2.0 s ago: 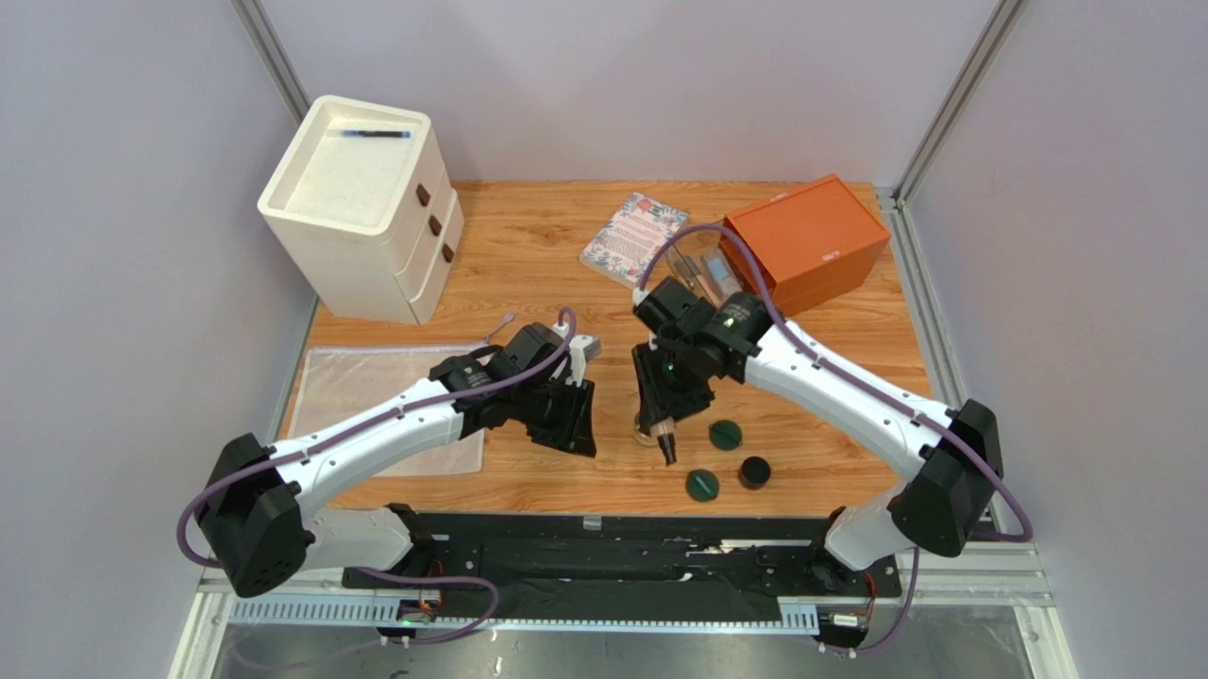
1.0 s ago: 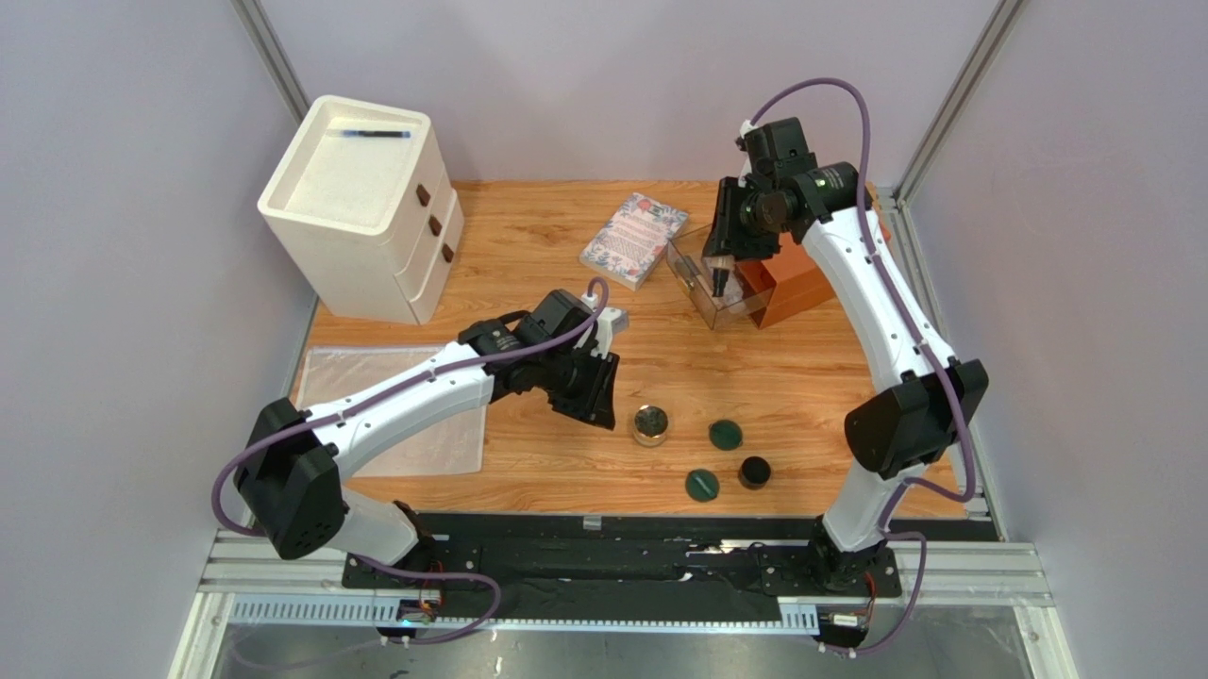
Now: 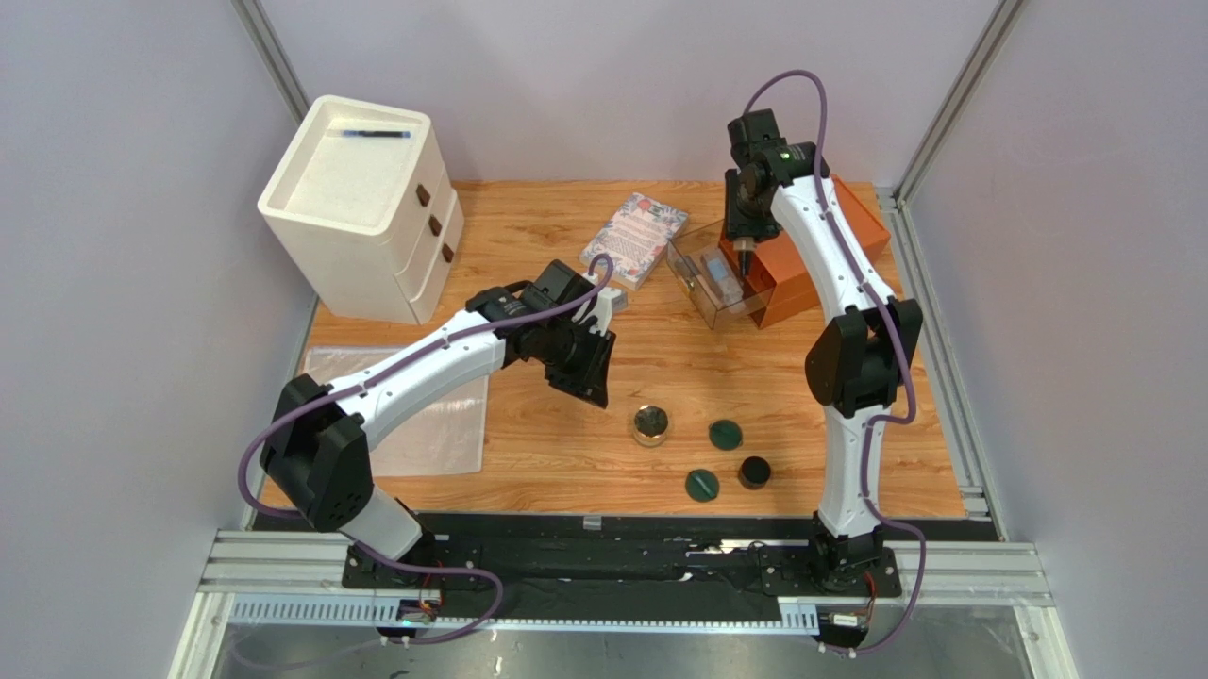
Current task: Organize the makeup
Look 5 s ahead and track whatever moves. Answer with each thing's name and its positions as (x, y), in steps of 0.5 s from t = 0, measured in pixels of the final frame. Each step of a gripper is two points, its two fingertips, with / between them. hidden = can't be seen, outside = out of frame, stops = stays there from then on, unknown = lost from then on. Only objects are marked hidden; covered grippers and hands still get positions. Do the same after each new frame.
clear plastic drawer: (719, 275) (719, 275) (719, 275) (719, 275) (719, 275) (729, 272) (747, 267) stops
robot's left gripper: (597, 401)/(605, 404) (595, 398)/(602, 400) (596, 395)/(603, 397) (637, 360)/(637, 360) (687, 311)/(687, 311) (703, 287)/(703, 287) (765, 298)/(765, 298) (722, 278)/(723, 277) (648, 229)/(660, 234) (691, 281)/(702, 280) (718, 287)/(728, 277)
robot's right gripper: (740, 238)/(757, 238) (735, 251)/(765, 250) (730, 252)/(761, 251) (775, 238)/(775, 238) (827, 245)/(828, 245) (824, 245)/(824, 245) (824, 245)/(824, 245) (819, 246)/(819, 246) (817, 239)/(818, 240) (825, 225)/(825, 225) (835, 226)/(835, 226)

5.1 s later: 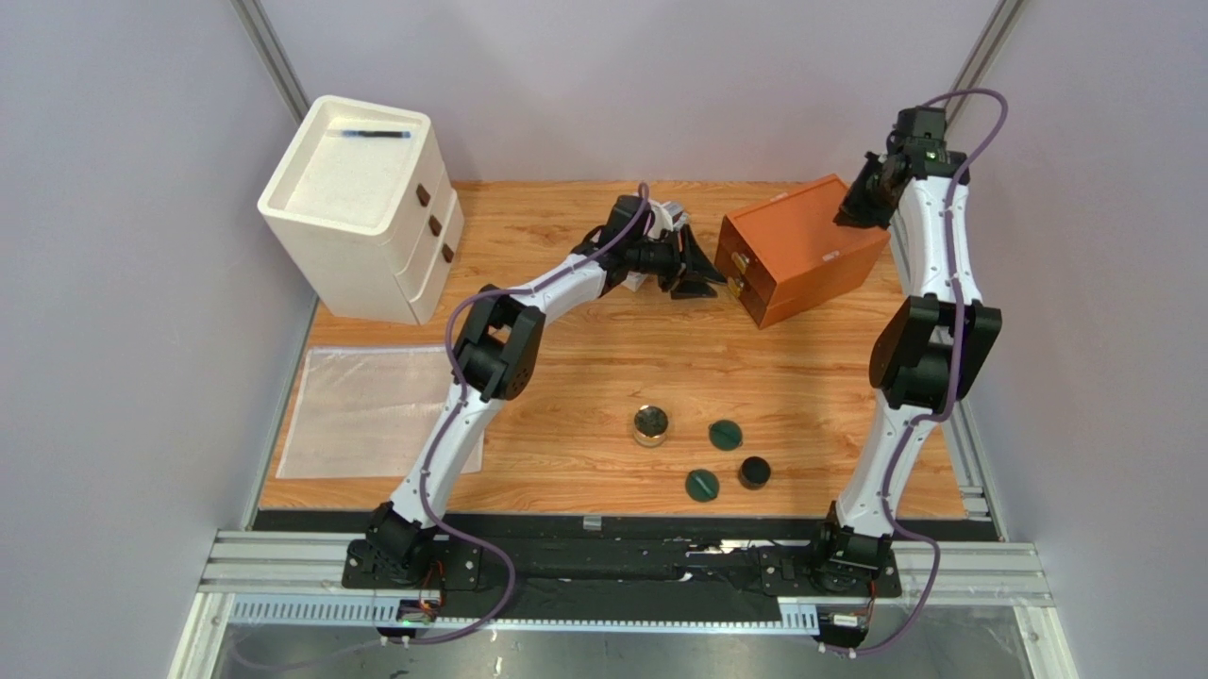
clear plastic drawer: (749, 290) (749, 290) (749, 290) (749, 290) (749, 290) (749, 290) (748, 290) (743, 291) (728, 293) (715, 296) (715, 296)
robot's left gripper: (717, 293)/(726, 281) (719, 289)/(728, 276) (717, 290)/(730, 274) (727, 299)/(743, 282) (723, 300)/(741, 285) (719, 294)/(734, 281) (721, 291)/(732, 280) (716, 292)/(728, 282) (691, 296)/(700, 289) (671, 303)/(680, 298) (667, 282)/(680, 277)
robot's right gripper: (842, 220)/(842, 220) (864, 209)/(864, 209) (855, 222)/(855, 222) (845, 230)/(845, 230) stops

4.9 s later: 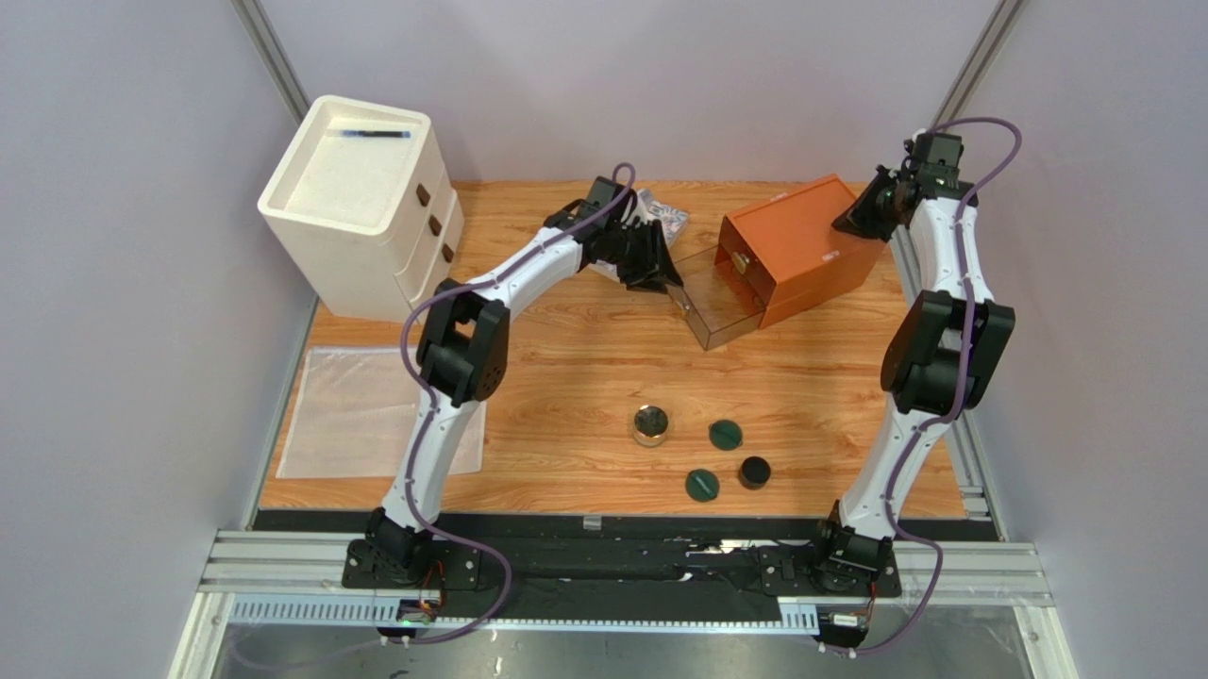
round gold-lidded jar: (649, 424) (649, 424) (649, 424) (649, 424) (649, 424) (649, 424) (688, 358) (699, 309) (722, 294) (718, 297) (721, 313)
robot's left gripper: (667, 289)/(680, 284) (648, 296)/(656, 296) (630, 393)/(658, 406) (636, 410)/(664, 429) (637, 421)/(663, 444) (641, 421)/(664, 442) (673, 370)/(695, 390) (693, 302)/(719, 304) (711, 298)/(735, 297) (705, 298)/(731, 298) (709, 285)/(737, 284)
robot's right gripper: (837, 227)/(837, 227) (837, 228)/(837, 229) (829, 249)/(829, 249) (824, 270)/(824, 270) (824, 270)/(824, 270) (824, 269)/(824, 269) (824, 270)/(824, 270) stops

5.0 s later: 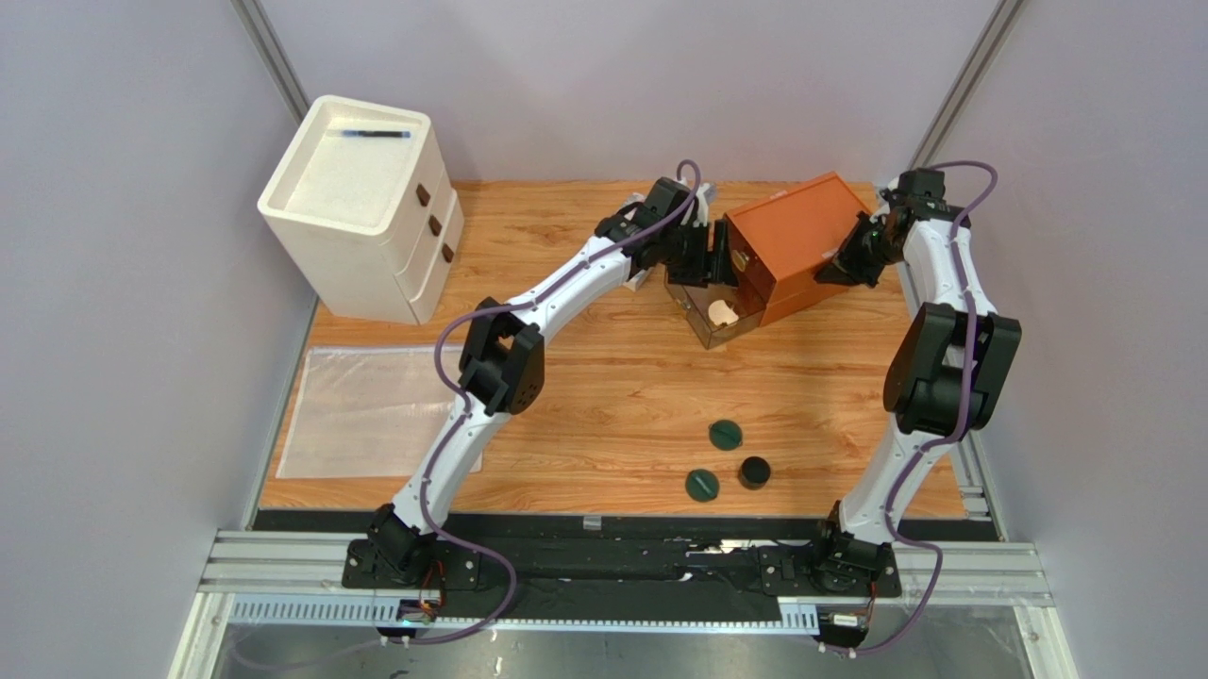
small black jar: (755, 471) (755, 471) (755, 471) (755, 471) (755, 471) (756, 475) (759, 484) (812, 462) (838, 448) stops
robot's left gripper: (709, 285)/(737, 284) (712, 272)/(746, 276) (694, 311)/(729, 322) (706, 415)/(735, 447) (738, 416)/(764, 449) (748, 455)/(771, 489) (749, 479)/(769, 506) (759, 481)/(761, 483) (741, 471)/(744, 476) (686, 352)/(709, 376) (638, 360)/(657, 379)
robot's right gripper: (818, 277)/(818, 277) (818, 277)/(818, 277) (815, 281)/(816, 281) (815, 287)/(815, 287) (812, 298)/(812, 298) (814, 292)/(814, 292) (815, 292)/(815, 292) (814, 295)/(814, 295) (814, 294)/(814, 294) (835, 234)/(857, 249) (812, 376)/(858, 415)

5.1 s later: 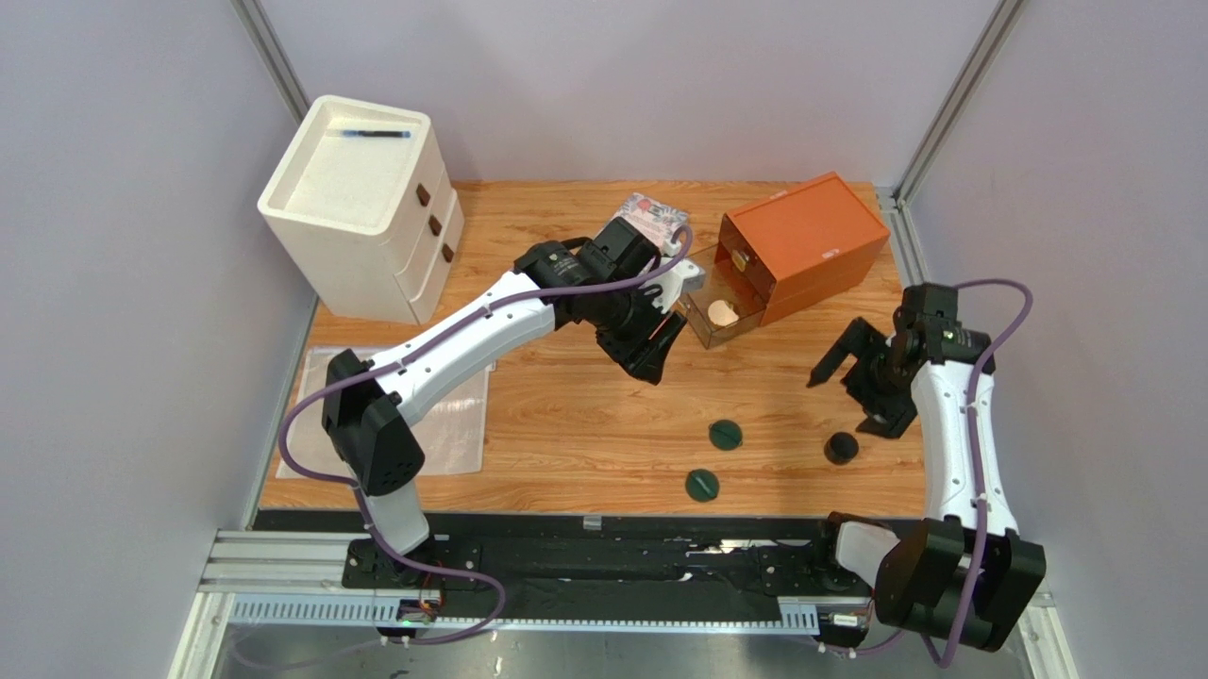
small black jar: (840, 447) (840, 447) (839, 446) (840, 437) (826, 378) (779, 298) (723, 276) (698, 278) (691, 292) stops
robot's left gripper: (639, 361)/(657, 379) (634, 371)/(648, 386) (632, 369)/(646, 384) (631, 370)/(644, 384) (629, 368)/(643, 383) (625, 376)/(638, 390) (619, 384)/(632, 398) stops
robot's right gripper: (810, 385)/(857, 424) (813, 421)/(854, 461) (822, 429)/(852, 459) (830, 438)/(844, 453) (836, 385)/(853, 399) (774, 293)/(793, 300) (721, 276)/(740, 281) (695, 276)/(713, 282) (677, 269)/(720, 286) (688, 290)/(735, 305) (702, 416)/(752, 420)

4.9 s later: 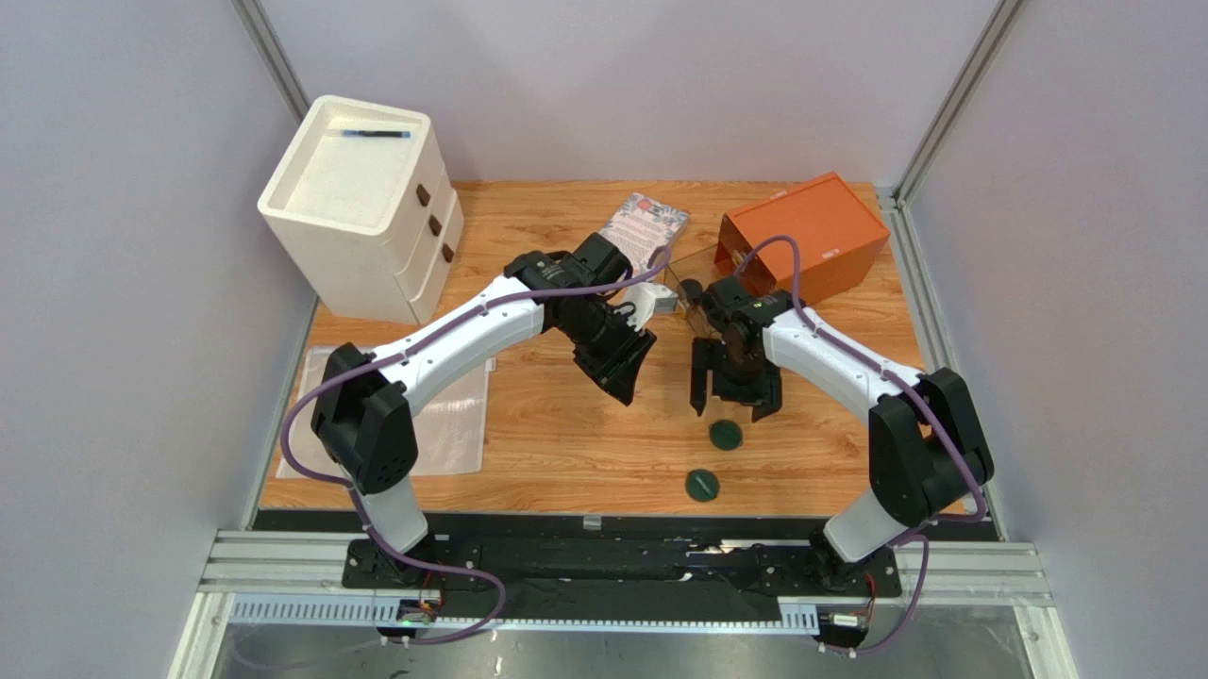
dark green round puff: (725, 434) (725, 434) (716, 439) (702, 373) (699, 305) (710, 299) (713, 306) hidden (713, 306) (713, 306) hidden
dark green round puff with ribbon: (702, 485) (702, 485) (702, 485) (702, 485) (702, 485) (702, 485) (702, 485) (702, 485) (702, 485) (704, 489) (700, 411)
robot's left gripper: (617, 389)/(629, 401) (613, 393)/(625, 405) (612, 391)/(625, 404) (611, 391)/(624, 403) (609, 391)/(622, 403) (606, 389)/(619, 402) (604, 388)/(617, 401) (605, 388)/(617, 400) (603, 386)/(616, 398) (598, 376)/(611, 388) (594, 367)/(608, 378)
robot's right gripper: (701, 412)/(751, 417) (697, 429)/(740, 433) (713, 435)/(714, 435) (707, 396)/(707, 396) (703, 295)/(703, 295) (694, 285)/(738, 293) (693, 286)/(741, 294) (674, 412)/(720, 409) (682, 476)/(712, 471) (697, 486)/(700, 486) (691, 437)/(691, 437)

